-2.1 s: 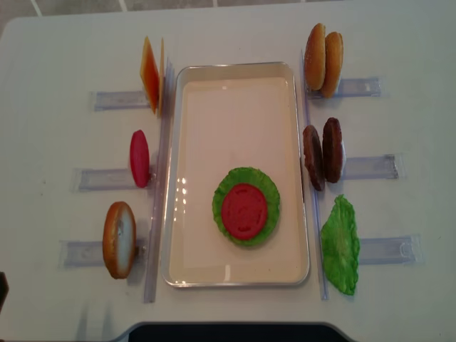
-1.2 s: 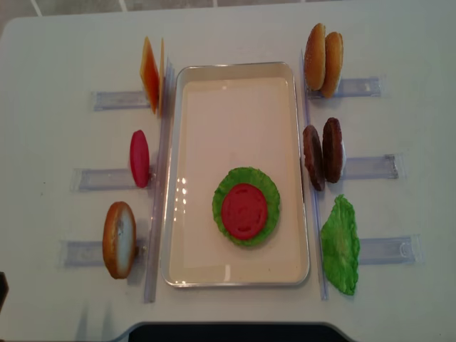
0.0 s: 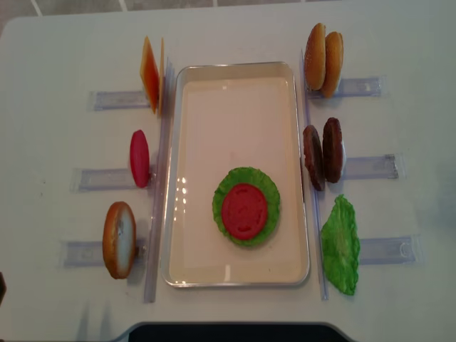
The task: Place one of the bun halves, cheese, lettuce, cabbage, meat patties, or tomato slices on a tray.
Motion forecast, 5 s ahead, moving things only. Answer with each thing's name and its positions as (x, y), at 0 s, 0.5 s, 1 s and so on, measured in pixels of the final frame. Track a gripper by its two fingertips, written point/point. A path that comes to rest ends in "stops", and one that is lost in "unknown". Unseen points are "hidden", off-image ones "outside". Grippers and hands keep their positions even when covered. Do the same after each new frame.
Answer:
black robot gripper: outside (429, 133)/(451, 141) (318, 153)/(351, 163) (313, 146)/(345, 144) (302, 144)/(340, 140) (292, 142)/(336, 136) (289, 149)/(331, 142) (292, 152)/(330, 145) (298, 152)/(333, 145) (297, 158)/(329, 152) (297, 161)/(325, 157)

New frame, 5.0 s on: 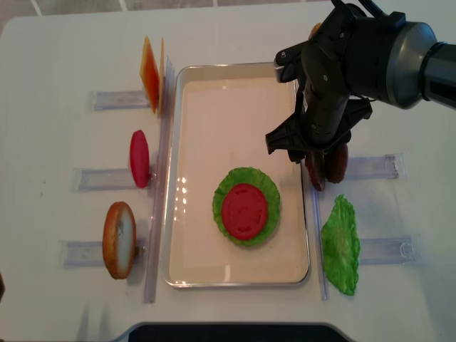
brown meat patty: (314, 157) (311, 157) (307, 156) (294, 164) (245, 196) (218, 179) (223, 183) (228, 188) (233, 192) (235, 195) (236, 197)
black robot gripper: (297, 161)/(325, 157) (299, 158)/(320, 154) (301, 154)/(315, 152) (292, 160)/(301, 157) (243, 189)/(253, 187) (217, 172)/(225, 179) (222, 175)/(230, 181) (228, 180)/(235, 186) (233, 186)/(240, 192) (234, 189)/(241, 196) (234, 192)/(241, 198)

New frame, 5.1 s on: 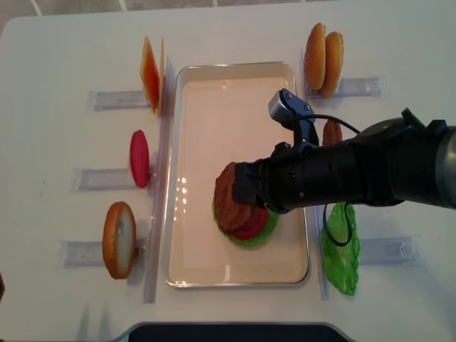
brown meat patty: (236, 197) (241, 192) (242, 193) (243, 196) (244, 194) (246, 196) stops
black robot gripper: (234, 192)/(242, 198) (239, 187)/(247, 193) (238, 190)/(248, 191) (235, 196)/(253, 186) (238, 194)/(255, 182) (245, 179)/(261, 166) (280, 162)/(299, 158) (331, 140)/(355, 151) (410, 146)/(436, 171) outside outside

